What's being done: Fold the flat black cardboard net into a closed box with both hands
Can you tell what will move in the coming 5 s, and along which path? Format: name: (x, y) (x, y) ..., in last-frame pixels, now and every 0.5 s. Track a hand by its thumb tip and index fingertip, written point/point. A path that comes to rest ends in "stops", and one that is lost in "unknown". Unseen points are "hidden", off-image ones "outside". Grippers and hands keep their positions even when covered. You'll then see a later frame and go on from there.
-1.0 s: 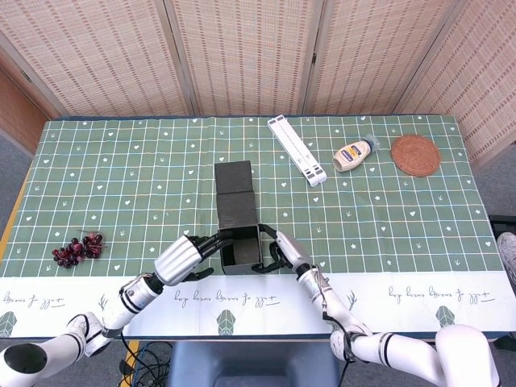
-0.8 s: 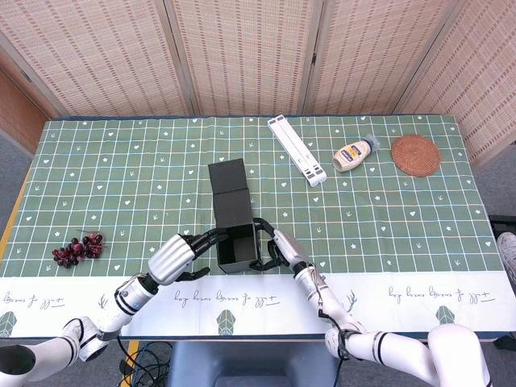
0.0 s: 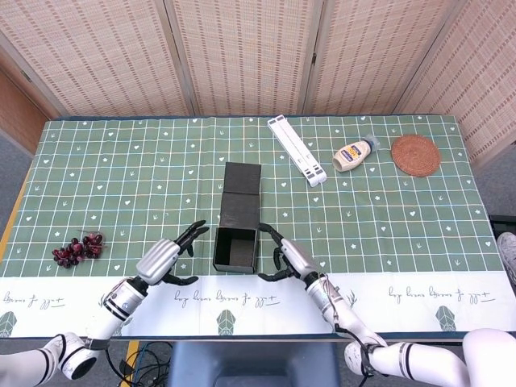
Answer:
black cardboard box: (239, 219) (239, 219) (239, 219) (239, 219) (239, 217) (237, 217) (238, 223) (246, 242) (245, 256) (238, 254) (234, 251)
left robot hand: (198, 278)/(209, 228) (203, 274)/(208, 223) (216, 270)/(217, 221) (224, 269)/(221, 225) (229, 268)/(221, 228) (226, 271)/(217, 228) (221, 282)/(214, 235) (227, 292)/(224, 243) (226, 282)/(227, 236) (217, 266)/(222, 222) (216, 266)/(221, 216)
right robot hand: (258, 275)/(259, 227) (276, 246)/(279, 189) (287, 239)/(291, 181) (293, 241)/(298, 186) (298, 241)/(303, 191) (296, 237)/(300, 195) (275, 231)/(279, 192) (257, 228)/(252, 187) (239, 233)/(228, 193) (233, 254)/(224, 220) (242, 261)/(226, 227)

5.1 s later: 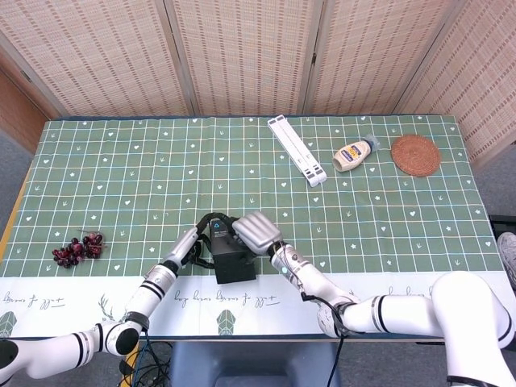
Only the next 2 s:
left robot hand: (215, 266)/(221, 215) (207, 275)/(214, 222) (199, 279)/(207, 225) (188, 271)/(195, 216) (178, 261)/(182, 206)
right robot hand: (244, 261)/(227, 227) (245, 259)/(225, 227) (245, 255)/(226, 229) (254, 248)/(236, 225) (268, 240)/(248, 213)

